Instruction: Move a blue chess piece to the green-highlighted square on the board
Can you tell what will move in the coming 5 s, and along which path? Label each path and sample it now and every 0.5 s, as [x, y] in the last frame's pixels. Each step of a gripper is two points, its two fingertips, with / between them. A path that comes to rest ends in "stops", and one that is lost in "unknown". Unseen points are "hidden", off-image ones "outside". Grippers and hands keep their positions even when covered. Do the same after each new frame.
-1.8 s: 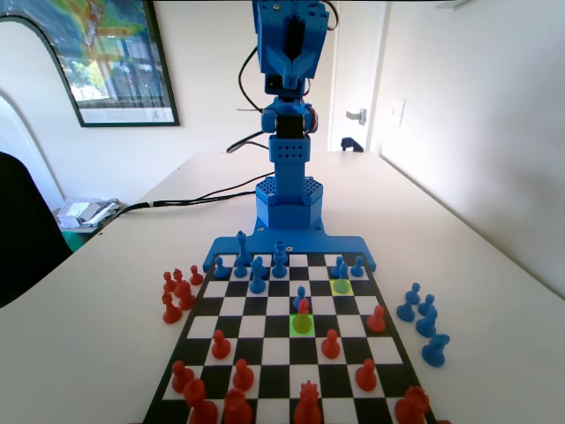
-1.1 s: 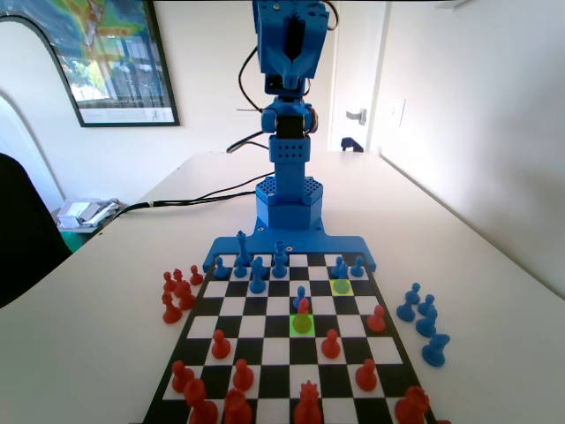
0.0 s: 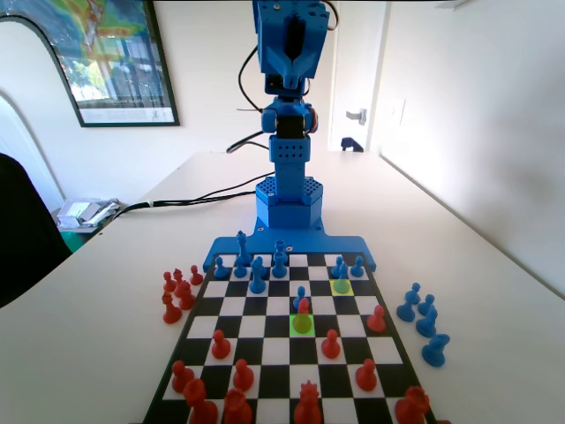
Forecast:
gripper: [301, 107]/[301, 107] [307, 97]/[307, 97] [306, 147]/[306, 147] [300, 246]/[300, 246] [305, 295]/[304, 294] [315, 306]/[306, 302] [307, 325]/[298, 321] [310, 330]/[299, 326] [315, 334]/[305, 331] [312, 335]/[302, 331] [311, 334]/[309, 333]

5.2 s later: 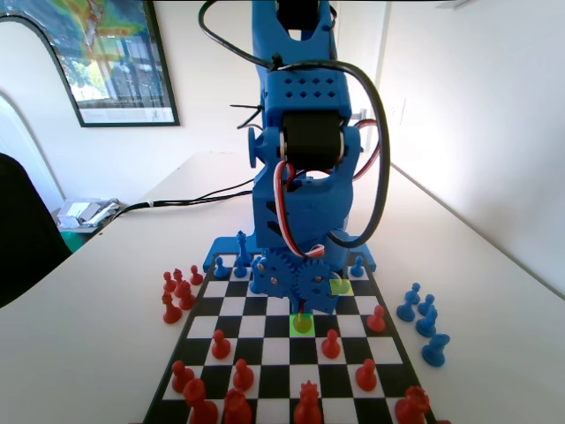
red knight chess piece: [303, 317] [289, 308] [188, 275] [113, 255] [126, 277] [153, 292] [157, 295] stops
gripper: [312, 333]/[310, 333] [299, 326]/[296, 325] [182, 303]/[181, 301] [99, 267]/[100, 266] [127, 303]/[127, 302] [163, 312]/[163, 311] [161, 314]/[159, 309] [167, 306]/[164, 299] [149, 280]/[145, 274] [197, 270]/[190, 265] [291, 270]/[281, 267]

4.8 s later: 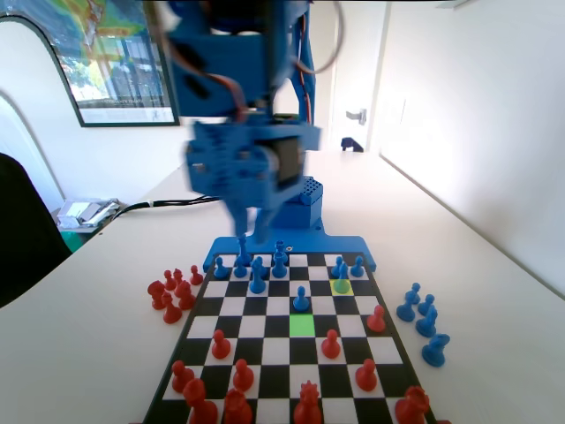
blue bishop chess piece: [343, 280] [343, 280] [343, 280] [343, 280] [343, 280] [343, 280] [342, 280] [341, 280] [337, 285] [307, 297] [295, 313]
gripper: [259, 270]/[249, 266] [316, 277]/[305, 273] [351, 277]/[341, 275] [358, 279]/[349, 277] [357, 287]/[347, 285] [353, 289]/[344, 287] [348, 291]/[339, 290] [349, 294]/[345, 293] [346, 301]/[343, 301] [315, 314]/[312, 312] [302, 335]/[298, 334]

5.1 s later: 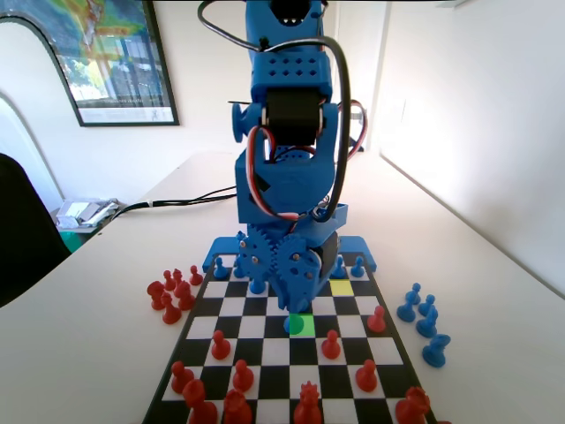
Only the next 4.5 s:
gripper: [301, 337]/[298, 336] [311, 333]/[308, 332] [311, 339]/[296, 333] [308, 331]/[288, 322] [307, 256]/[307, 256] [307, 147]/[307, 147] [298, 125]/[298, 125] [302, 132]/[302, 132] [303, 112]/[303, 112] [302, 109]/[302, 109]

